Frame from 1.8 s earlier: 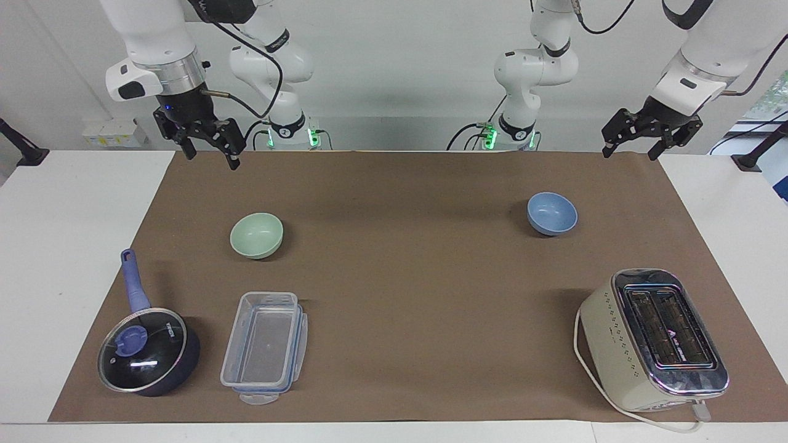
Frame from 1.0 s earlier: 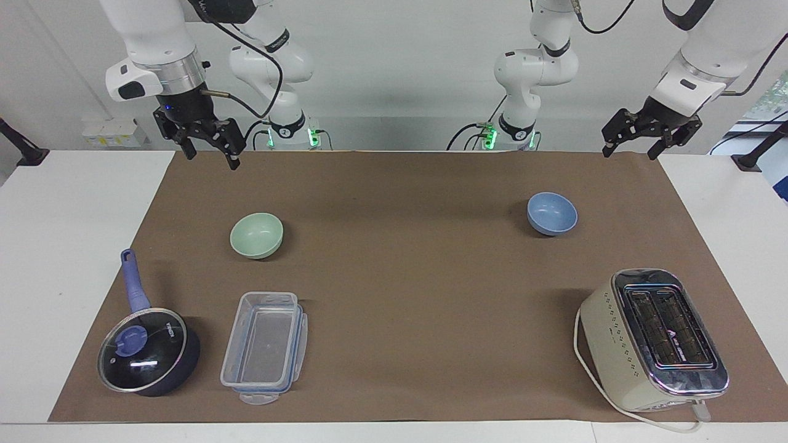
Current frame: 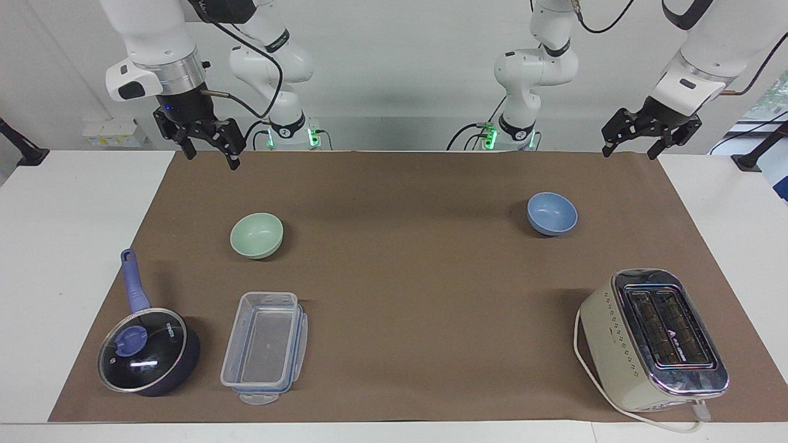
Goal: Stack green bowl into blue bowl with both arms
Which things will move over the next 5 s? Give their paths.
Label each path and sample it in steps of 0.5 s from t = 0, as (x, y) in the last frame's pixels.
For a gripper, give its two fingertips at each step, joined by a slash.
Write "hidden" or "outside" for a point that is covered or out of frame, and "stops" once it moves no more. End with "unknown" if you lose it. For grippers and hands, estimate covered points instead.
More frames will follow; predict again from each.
blue bowl: (552, 214) (552, 214) (552, 214) (552, 214) (552, 214) (552, 214) (552, 214) (551, 214) (547, 210) (547, 203) (542, 200)
robot's left gripper: (609, 153)/(651, 155) (608, 153)/(650, 155) (607, 153)/(649, 155) (608, 156)/(649, 160) (598, 183)/(636, 188) (577, 196)/(611, 201) (563, 197)/(596, 201) (553, 204)/(584, 208) (561, 209)/(566, 210) (566, 208)/(568, 208) (571, 200)/(573, 200)

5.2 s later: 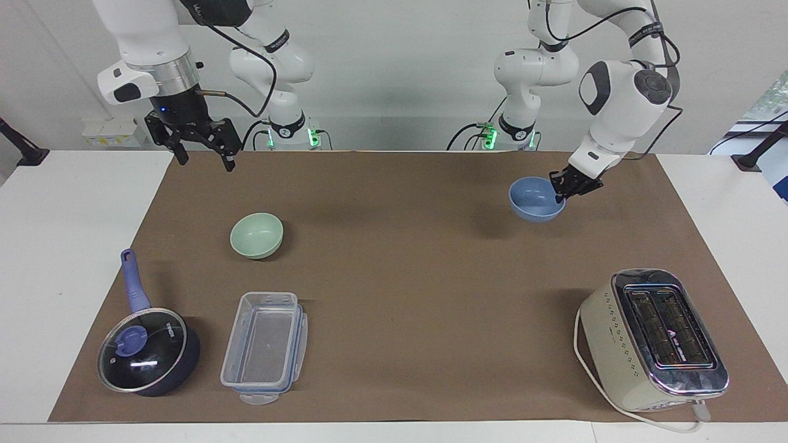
blue bowl: (537, 199) (493, 201) (451, 206) (414, 216) (404, 213) stops
green bowl: (256, 235) (256, 235) (256, 235) (256, 235) (256, 235) (256, 235) (256, 235) (256, 235) (257, 234) (262, 230) (282, 214)
robot's left gripper: (559, 201)/(560, 201) (515, 203)/(516, 203) (468, 206)/(470, 206) (432, 216)/(433, 216) (417, 214)/(429, 214) (427, 222)/(457, 219) (488, 228)/(521, 226) (562, 223)/(600, 224) (582, 191)/(624, 192) (589, 178)/(632, 179) (589, 178)/(632, 178)
robot's right gripper: (186, 162)/(230, 168) (176, 169)/(220, 175) (159, 194)/(199, 198) (178, 225)/(215, 229) (185, 228)/(221, 232) (187, 228)/(223, 231) (197, 230)/(232, 233) (211, 236)/(244, 237) (222, 237)/(245, 235) (237, 236)/(239, 235) (254, 219)/(256, 219)

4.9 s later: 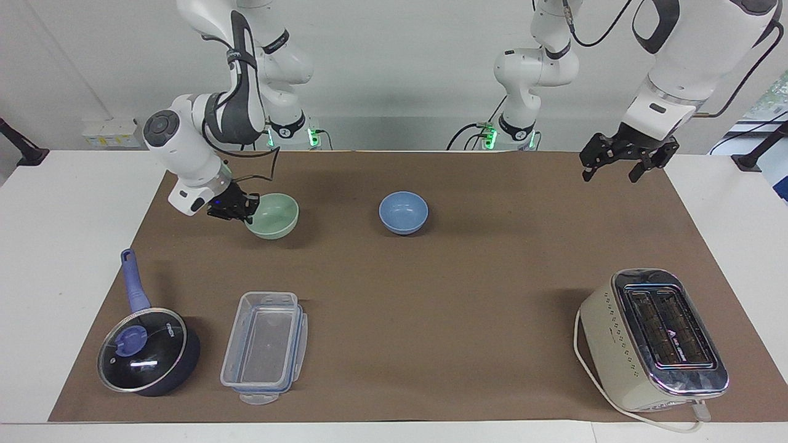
green bowl: (271, 215) (337, 204) (389, 198) (404, 204) stops
robot's right gripper: (248, 222)/(249, 222) (311, 209)/(313, 209) (365, 201)/(367, 201) (381, 204)/(383, 204) (379, 201)/(381, 201) (382, 202)/(383, 203) (380, 201)/(387, 202) (351, 199)/(376, 199) (269, 197)/(300, 196) (215, 179)/(257, 180) (179, 165)/(225, 170)

